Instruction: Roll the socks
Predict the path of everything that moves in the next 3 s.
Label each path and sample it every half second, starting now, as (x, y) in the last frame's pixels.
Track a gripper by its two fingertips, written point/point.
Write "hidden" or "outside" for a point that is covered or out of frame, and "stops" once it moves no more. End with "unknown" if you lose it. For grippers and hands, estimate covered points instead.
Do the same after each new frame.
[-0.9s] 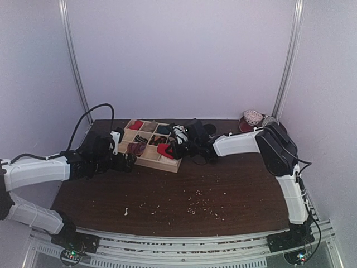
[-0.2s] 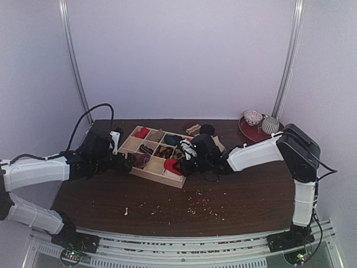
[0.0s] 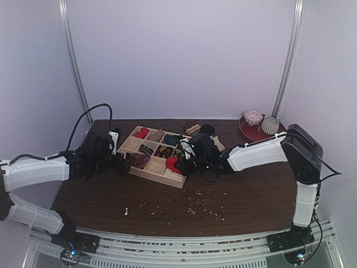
wooden divided sock tray: (157, 156) (157, 156) (157, 156) (159, 160) (161, 161) (163, 163) (164, 164)
rolled red sock: (174, 165) (157, 164) (156, 161) (161, 166) hidden hidden hidden
left gripper: (129, 168)/(132, 158) (119, 160)/(121, 151) (121, 163)/(123, 153) (120, 162)/(123, 152) (121, 162)/(124, 153) stops
right gripper: (175, 166)/(177, 161) (158, 167)/(161, 162) (155, 166)/(158, 160) (160, 171)/(162, 166) (162, 174)/(164, 168) (163, 176)/(165, 171) (164, 178)/(166, 173)

